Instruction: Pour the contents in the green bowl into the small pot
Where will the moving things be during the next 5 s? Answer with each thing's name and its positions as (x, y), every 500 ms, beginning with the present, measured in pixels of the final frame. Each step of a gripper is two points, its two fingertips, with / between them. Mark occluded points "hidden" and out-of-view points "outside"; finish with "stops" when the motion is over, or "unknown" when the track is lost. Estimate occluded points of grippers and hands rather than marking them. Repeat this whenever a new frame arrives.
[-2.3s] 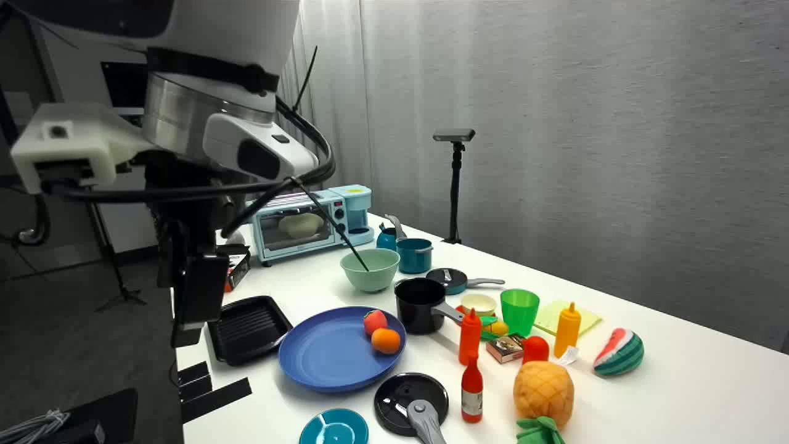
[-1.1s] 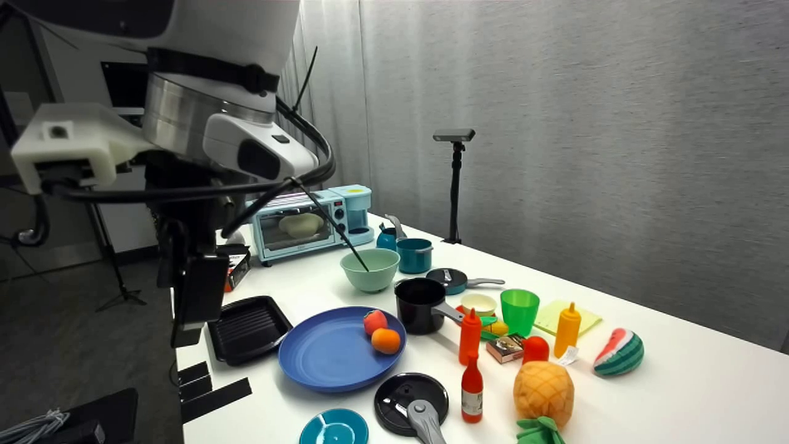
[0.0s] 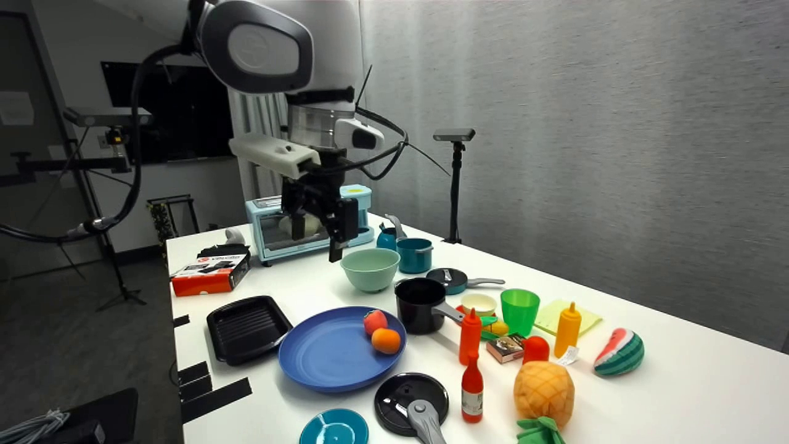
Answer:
light green bowl: (370, 269) (370, 269) (370, 269) (370, 269) (370, 269) (370, 269) (372, 269) (375, 270) (378, 261) (381, 252) (384, 242)
gripper: (334, 261)/(300, 241) (355, 260)/(319, 241) (355, 259)/(319, 241) (368, 254)/(333, 242) (362, 249)/(330, 243) (361, 252)/(334, 248) (372, 263)/(349, 261) (371, 269)/(357, 268) (368, 261)/(366, 260) (370, 257)/(369, 257) (363, 229)/(361, 229)

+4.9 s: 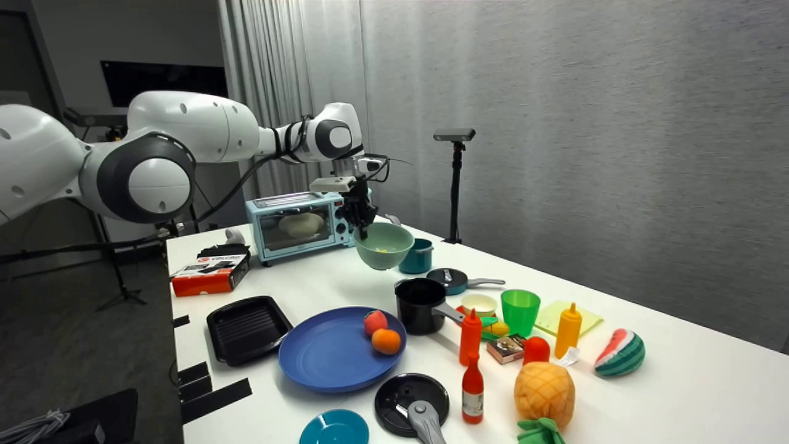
light green bowl: (383, 245) (386, 232) (388, 218) (390, 208) (390, 213) (390, 217) (389, 221) (385, 223) (384, 228) (385, 237) (394, 236)
yellow food pieces: (383, 252) (385, 240) (386, 228) (387, 219) (389, 224) (390, 229) (390, 234) (386, 237) (384, 244) (386, 257) (393, 257)
gripper: (365, 238)/(364, 238) (361, 207)/(359, 207) (361, 191)/(360, 190) (373, 196)/(371, 195) (371, 205)/(369, 204) (371, 206)/(369, 204) (371, 206)/(369, 205) (366, 206)/(365, 204) (371, 208)/(370, 206) (374, 216)/(372, 214) (388, 211)/(387, 208)

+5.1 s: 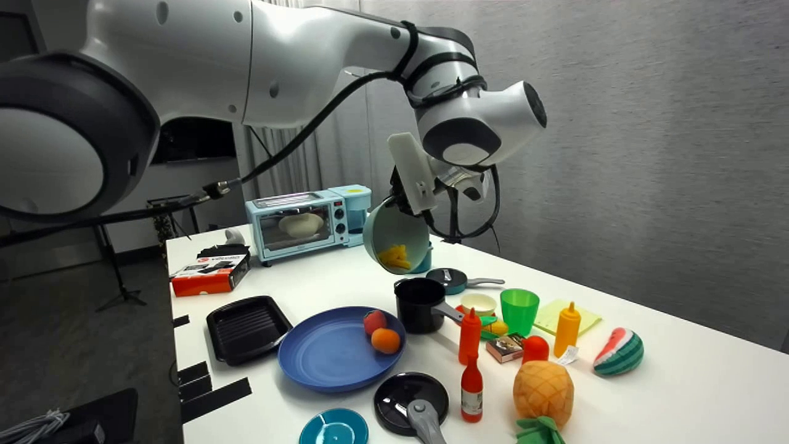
light green bowl: (396, 236) (391, 225) (391, 212) (380, 204) (379, 211) (389, 236) (392, 246) (383, 238) (373, 258) (360, 269) (352, 274)
gripper: (389, 209)/(388, 206) (389, 197)/(388, 194) (393, 185)/(393, 182) (384, 180)/(384, 177) (365, 185)/(364, 183) (380, 221)/(379, 219) (376, 234)/(374, 233) (362, 228)/(360, 228) (352, 251)/(349, 251) (338, 264)/(336, 264) (337, 263)/(321, 262)

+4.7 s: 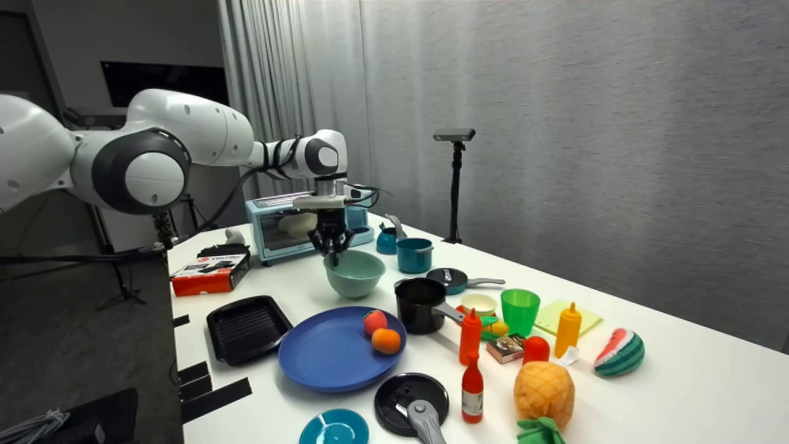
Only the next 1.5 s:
gripper: (337, 265)/(330, 265) (341, 252)/(316, 252) (331, 217)/(299, 216) (329, 186)/(298, 186)

